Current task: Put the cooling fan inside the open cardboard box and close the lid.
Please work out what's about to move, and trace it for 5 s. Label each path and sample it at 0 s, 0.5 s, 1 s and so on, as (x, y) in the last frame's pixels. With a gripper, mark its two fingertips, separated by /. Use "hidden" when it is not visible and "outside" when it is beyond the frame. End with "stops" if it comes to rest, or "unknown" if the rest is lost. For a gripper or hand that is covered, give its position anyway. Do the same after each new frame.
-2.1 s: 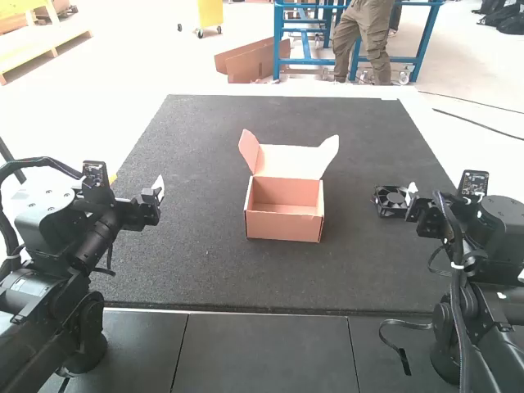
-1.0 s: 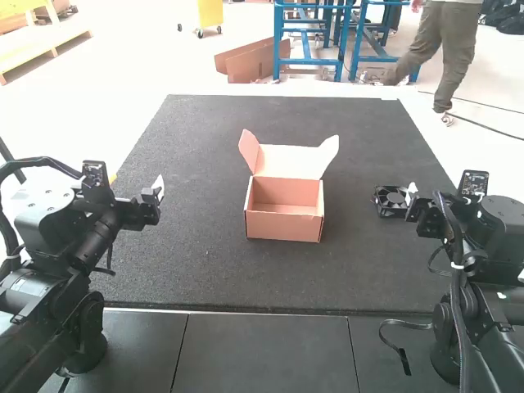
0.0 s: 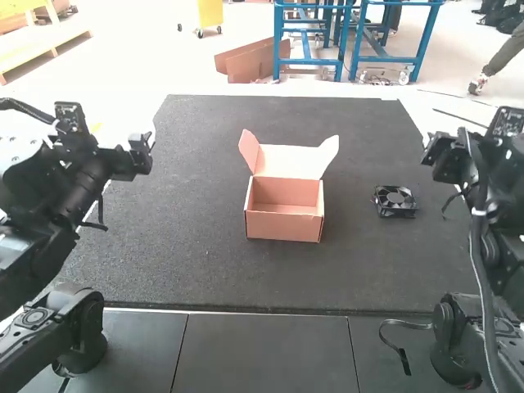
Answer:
black cooling fan: (395, 201) (395, 201) (395, 201) (395, 201) (395, 201) (395, 201) (395, 201) (396, 202) (396, 202) (400, 205) (402, 182)
robot's left gripper: (101, 125)/(150, 126) (124, 93)/(170, 96) (146, 108)/(189, 114) (118, 111)/(164, 115) (96, 118)/(143, 120) stops
robot's right gripper: (433, 132)/(482, 139) (432, 101)/(480, 110) (422, 124)/(468, 130) (444, 151)/(488, 155) (432, 173)/(472, 175) (417, 188)/(453, 190) (415, 186)/(449, 188) (412, 195)/(445, 198) (413, 206)/(439, 209) (420, 207)/(420, 207) (423, 185)/(423, 185)

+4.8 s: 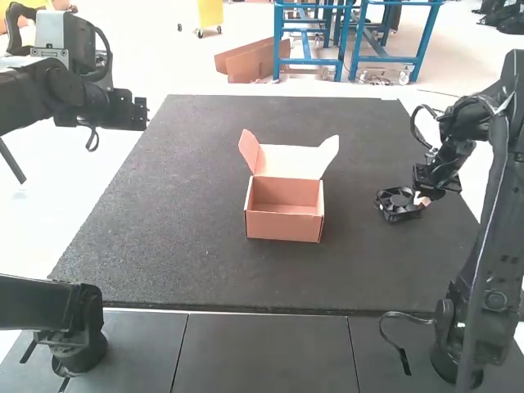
black cooling fan: (399, 204) (407, 149) (355, 152) (303, 155) (275, 167) (282, 186) (286, 198) (284, 210) stops
robot's left gripper: (96, 115)/(143, 117) (101, 128)/(146, 130) (104, 134)/(149, 136) (110, 136)/(154, 138) (116, 136)/(160, 139) (116, 137)/(160, 140) (115, 134)/(159, 137) (115, 133)/(159, 136) (134, 138)/(175, 142) (159, 140)/(197, 142) (176, 136)/(211, 137)
robot's right gripper: (419, 204)/(419, 204) (431, 154)/(431, 154) (381, 145)/(381, 145) (308, 147)/(308, 147) (296, 174)/(296, 174) (306, 185)/(306, 185) (307, 198)/(307, 198) (288, 183)/(309, 193) (295, 133)/(328, 140) (323, 135)/(356, 137) (327, 135)/(359, 138)

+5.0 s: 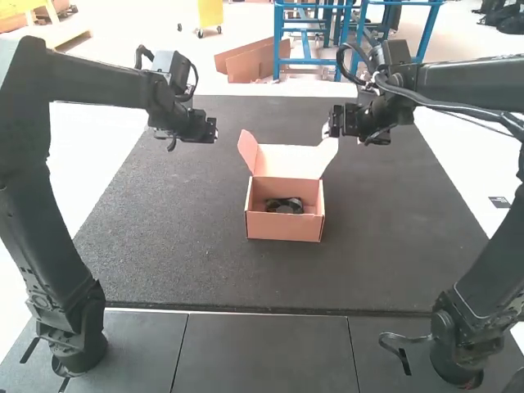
robot's left gripper: (176, 136)/(211, 137) (203, 135)/(237, 137) (220, 139)/(253, 141) (220, 139)/(253, 141) (219, 140)/(253, 142) (219, 140)/(252, 142) (219, 140)/(252, 143) (218, 143)/(252, 146) (216, 133)/(250, 135) (220, 147)/(254, 150) (216, 146)/(251, 150)
robot's right gripper: (327, 135)/(359, 138) (320, 126)/(351, 132) (325, 134)/(351, 140) (326, 140)/(343, 144) (329, 136)/(338, 139) (332, 137)/(334, 138) (325, 138)/(325, 138) (321, 141)/(321, 141) (323, 148)/(323, 148) (323, 153)/(323, 153) (324, 163)/(324, 163)

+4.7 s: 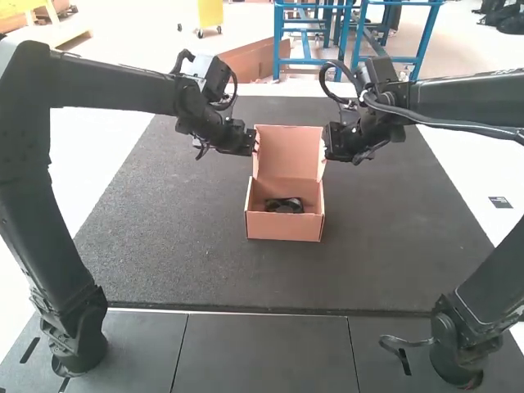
cardboard box with hinged lid: (286, 184) (286, 187) (286, 189) (285, 193) (285, 197) (285, 197) (285, 197) (285, 197) (285, 197) (285, 197) (285, 202)
robot's left gripper: (219, 147)/(253, 150) (215, 150)/(250, 154) (217, 156)/(251, 160) (216, 164)/(250, 169) (211, 170)/(245, 175) (190, 167)/(226, 171) (183, 130)/(221, 133) (223, 115)/(258, 120) (242, 123)/(276, 130) (257, 127)/(290, 135) (259, 144)/(293, 153)
robot's right gripper: (323, 157)/(323, 157) (324, 168)/(324, 168) (323, 186)/(323, 186) (325, 197)/(325, 197) (323, 206)/(323, 206) (311, 198)/(343, 194) (345, 136)/(384, 131) (370, 155)/(412, 149) (371, 154)/(412, 149) (370, 157)/(410, 151) (369, 158)/(409, 152)

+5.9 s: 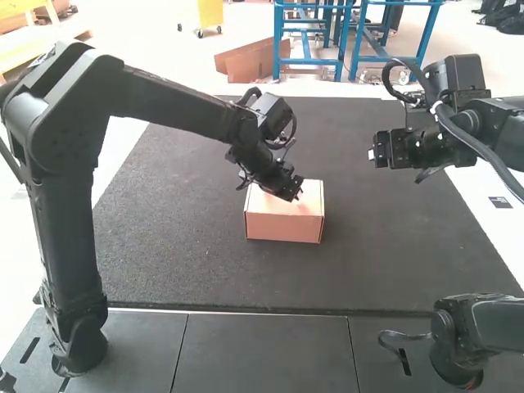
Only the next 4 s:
robot's left gripper: (264, 185)/(296, 198) (263, 172)/(295, 184) (244, 100)/(280, 105) (223, 81)/(261, 86) (169, 81)/(212, 83) (129, 106)/(175, 108) (115, 139)/(161, 141) (107, 162)/(154, 166) (105, 176)/(150, 180)
robot's right gripper: (375, 157)/(416, 152) (374, 156)/(415, 152) (366, 136)/(406, 132) (382, 113)/(424, 114) (388, 117)/(430, 119) (401, 122)/(445, 124) (408, 130)/(455, 131) (408, 158)/(454, 158) (406, 186)/(451, 186)

